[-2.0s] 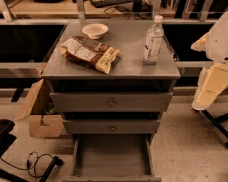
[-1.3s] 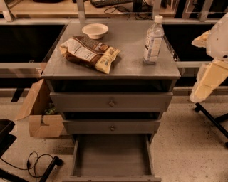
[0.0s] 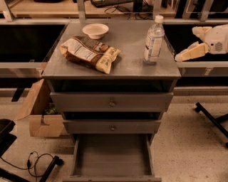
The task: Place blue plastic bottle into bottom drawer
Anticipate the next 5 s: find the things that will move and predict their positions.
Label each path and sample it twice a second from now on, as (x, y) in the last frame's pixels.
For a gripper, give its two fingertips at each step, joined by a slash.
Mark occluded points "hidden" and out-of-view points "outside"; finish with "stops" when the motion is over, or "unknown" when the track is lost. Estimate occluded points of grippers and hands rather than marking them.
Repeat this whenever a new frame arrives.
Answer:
clear plastic water bottle: (154, 41) (154, 41) (154, 41) (154, 41) (154, 41) (153, 41) (152, 41) (153, 39) (156, 34) (162, 41) (161, 75)
white robot gripper with yellow fingers: (177, 58)/(194, 30) (173, 58)/(191, 32) (163, 56)/(180, 31) (150, 54)/(165, 29) (145, 51)/(158, 29) (143, 47)/(155, 30) (141, 44)/(152, 31) (142, 42)/(151, 31) (143, 38)/(154, 26) (146, 46)/(160, 31) (145, 81)/(159, 64)

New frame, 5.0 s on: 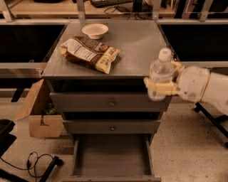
clear plastic water bottle: (161, 75) (147, 109) (140, 120) (132, 128) (120, 138) (114, 142) (109, 145) (107, 146) (103, 148) (99, 150) (95, 152)
white robot gripper with yellow fingers: (145, 81)/(159, 64) (134, 114)/(145, 98) (129, 123)/(139, 109) (122, 130)/(131, 117) (111, 141)/(119, 129) (106, 145)/(113, 133) (101, 148)/(108, 137) (100, 148)/(106, 138) (96, 151)/(102, 141) (92, 153)/(98, 143) (89, 156)/(93, 145)

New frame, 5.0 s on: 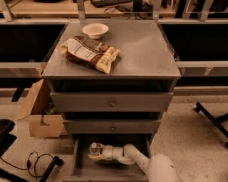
white robot gripper with yellow fingers: (89, 156)/(93, 145) (89, 155)/(93, 144) (88, 156)/(93, 145) (90, 160)/(95, 142) (91, 164)/(96, 140) (96, 168)/(100, 140) (105, 173)/(107, 146) (111, 175)/(114, 145) (112, 179)/(114, 148) (115, 178)/(118, 146) (120, 180)/(125, 145)

